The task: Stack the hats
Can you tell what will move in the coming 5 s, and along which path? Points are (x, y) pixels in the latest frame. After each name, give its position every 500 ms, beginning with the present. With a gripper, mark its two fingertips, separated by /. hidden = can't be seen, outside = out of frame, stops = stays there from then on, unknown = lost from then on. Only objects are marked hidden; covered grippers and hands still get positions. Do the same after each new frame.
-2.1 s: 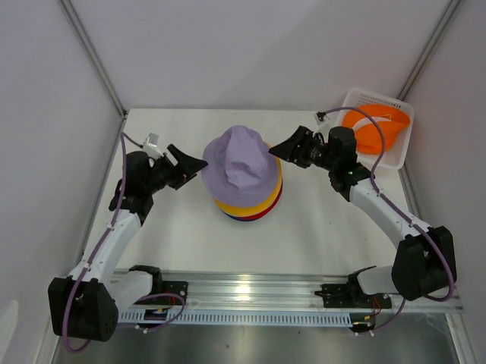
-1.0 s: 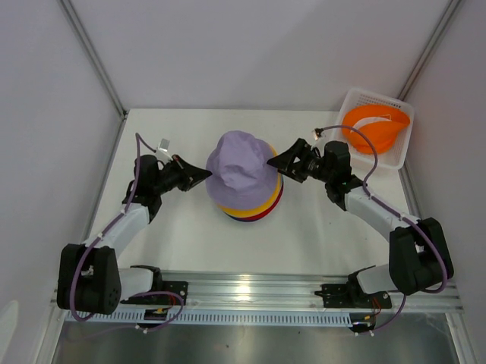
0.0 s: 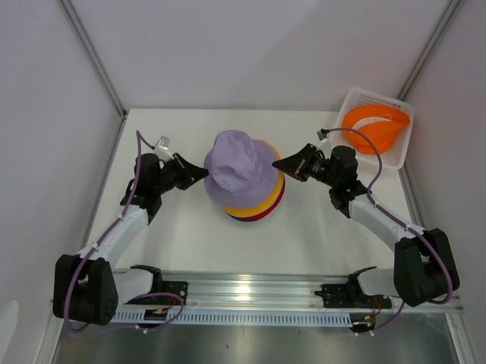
lavender bucket hat: (241, 170) (244, 171) (250, 175) (256, 174) (257, 173) (258, 168) (259, 162) (260, 157) stops
yellow bucket hat: (249, 177) (249, 177) (254, 177) (259, 175) (260, 174) (260, 170) (260, 164) (260, 160) stops
red bucket hat: (251, 183) (251, 183) (257, 181) (260, 180) (261, 178) (261, 173) (260, 166) (260, 161) (259, 161) (263, 162) (264, 162)
dark blue bucket hat: (250, 185) (250, 185) (257, 184) (260, 183) (260, 180) (260, 175) (260, 168) (260, 162) (259, 162) (263, 163) (264, 163)
robot's left gripper: (209, 171)/(209, 171) (211, 172)/(211, 172) (218, 176)/(218, 176) (229, 178)/(229, 178) (215, 185)/(224, 182) (194, 143)/(206, 141) (215, 130)/(225, 129) (227, 136)/(233, 133) (233, 138)/(235, 138) (233, 145)/(233, 145) (233, 146)/(233, 146)
robot's right gripper: (273, 163)/(273, 163) (278, 164)/(278, 164) (282, 174)/(282, 174) (285, 172)/(285, 172) (286, 170)/(286, 170) (285, 152)/(285, 152) (284, 143)/(284, 143) (281, 140)/(281, 140) (279, 139)/(279, 139) (279, 140)/(279, 140) (280, 138)/(285, 140)

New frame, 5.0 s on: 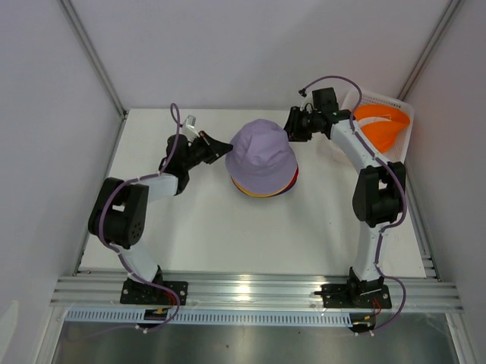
orange bucket hat: (374, 129) (373, 129) (372, 129) (371, 129) (370, 129) (370, 128) (336, 71) (303, 90) (298, 96) (295, 100) (284, 118)
robot's left gripper: (233, 146)/(233, 146) (221, 154)/(230, 149) (178, 132)/(197, 126) (170, 136)/(192, 131) (174, 142)/(195, 136) (173, 141)/(195, 136) (197, 105)/(217, 111) (269, 98)/(286, 116) (291, 99)/(310, 115) (313, 107)/(313, 107) (270, 112)/(270, 112)
robot's right gripper: (280, 138)/(285, 140) (335, 102)/(359, 109) (386, 127)/(408, 140) (384, 122)/(400, 139) (389, 118)/(400, 135) (390, 121)/(390, 121) (363, 55)/(363, 55) (320, 67)/(320, 67) (311, 75)/(311, 75) (297, 78)/(303, 79) (330, 67)/(359, 72)

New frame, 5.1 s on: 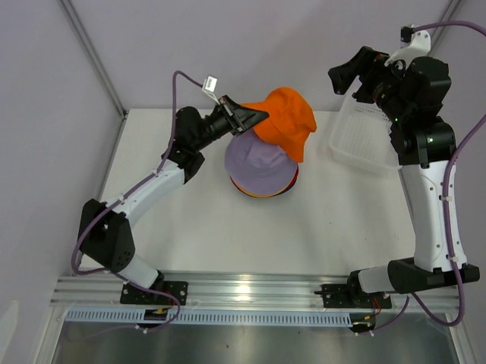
orange bucket hat: (282, 121) (262, 129) (262, 149) (259, 152) (261, 152) (262, 152) (262, 154) (262, 155) (261, 156) (263, 157) (266, 160)
robot's left gripper: (267, 112)/(267, 112) (241, 122)/(241, 122) (247, 156)/(247, 156) (238, 161)/(240, 160) (224, 155)/(231, 151) (228, 146)/(228, 146) (229, 156)/(229, 156) (232, 156)/(232, 156) (234, 157)/(234, 157) (237, 159)/(237, 159) (232, 179)/(239, 175)
robot's right gripper: (331, 70)/(359, 75) (313, 109)/(337, 115) (306, 122)/(326, 131) (296, 136)/(313, 145) (288, 134)/(303, 141) (287, 134)/(300, 141) (284, 139)/(295, 146) (288, 144)/(292, 147) (291, 149)/(291, 149) (291, 149)/(291, 149) (298, 155)/(298, 155)

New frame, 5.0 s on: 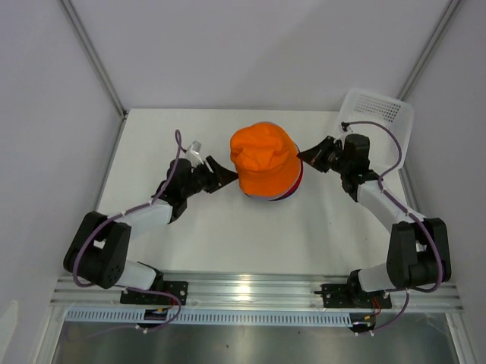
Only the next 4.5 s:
lavender bucket hat: (267, 161) (269, 166) (273, 168) (276, 168) (278, 168) (278, 166) (278, 164) (279, 164) (276, 164) (273, 165)
orange bucket hat: (266, 160) (267, 164) (269, 165) (272, 166) stops
red bucket hat: (270, 165) (272, 170) (275, 172) (278, 172) (280, 172) (281, 170) (280, 168) (281, 168) (278, 168) (275, 168)
dark blue bucket hat: (269, 166) (271, 172) (274, 174) (277, 174) (280, 174) (280, 172) (280, 171) (280, 171) (277, 171) (275, 171)
robot's left gripper: (232, 179)/(239, 175) (223, 181)/(228, 175) (236, 178)/(238, 172) (240, 176)/(240, 176) (244, 176)/(244, 176) (245, 176)/(245, 176) (246, 176)/(246, 176) (250, 178)/(250, 177) (216, 177)/(228, 172) (198, 169)/(219, 163)
robot's right gripper: (298, 155)/(298, 155) (301, 171)/(301, 171) (301, 178)/(301, 178) (312, 169)/(314, 171) (302, 145)/(313, 151) (301, 147)/(302, 147) (299, 147)/(299, 147) (301, 146)/(301, 146) (302, 150)/(302, 150) (309, 144)/(328, 153)

